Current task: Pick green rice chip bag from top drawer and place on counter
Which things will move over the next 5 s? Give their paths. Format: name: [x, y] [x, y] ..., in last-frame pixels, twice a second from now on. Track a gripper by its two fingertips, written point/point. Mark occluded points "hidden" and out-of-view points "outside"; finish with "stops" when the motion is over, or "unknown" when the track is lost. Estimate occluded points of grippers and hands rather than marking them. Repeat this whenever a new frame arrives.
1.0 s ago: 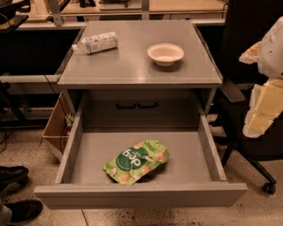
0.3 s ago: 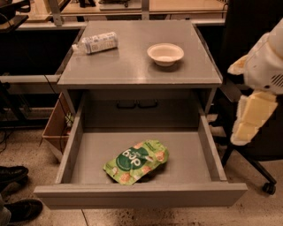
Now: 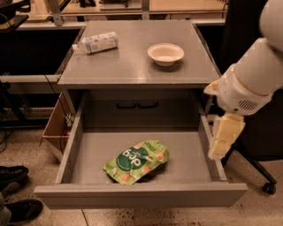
green rice chip bag: [136, 162] [136, 162] [136, 162] [136, 162] [136, 162] [136, 162] [136, 162] [135, 162] [134, 162] [136, 144] [139, 116]
robot gripper with yellow fingers: [214, 157]/[205, 91] [184, 173]/[173, 114] [166, 177]/[155, 122] [155, 176]/[143, 124] [144, 174]/[132, 125] [142, 168]/[128, 121] [147, 172]/[130, 128] [144, 170]/[131, 138] [141, 168]/[133, 147] [141, 146]/[134, 129] [144, 118]/[138, 99]

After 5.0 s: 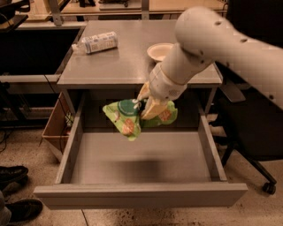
green rice chip bag: [139, 116] [125, 92] [111, 68] [108, 66] [106, 64] [105, 62] [107, 62] [108, 61] [110, 58] stops
robot gripper with yellow fingers: [144, 118]/[138, 99] [129, 94]/[124, 74] [114, 71]/[110, 49] [112, 69]/[108, 49] [110, 66]/[106, 48] [109, 65]/[106, 47] [110, 65]/[107, 47] [111, 65]/[108, 48] [114, 72]/[109, 39] [132, 74]/[128, 19] [155, 74]/[149, 15]

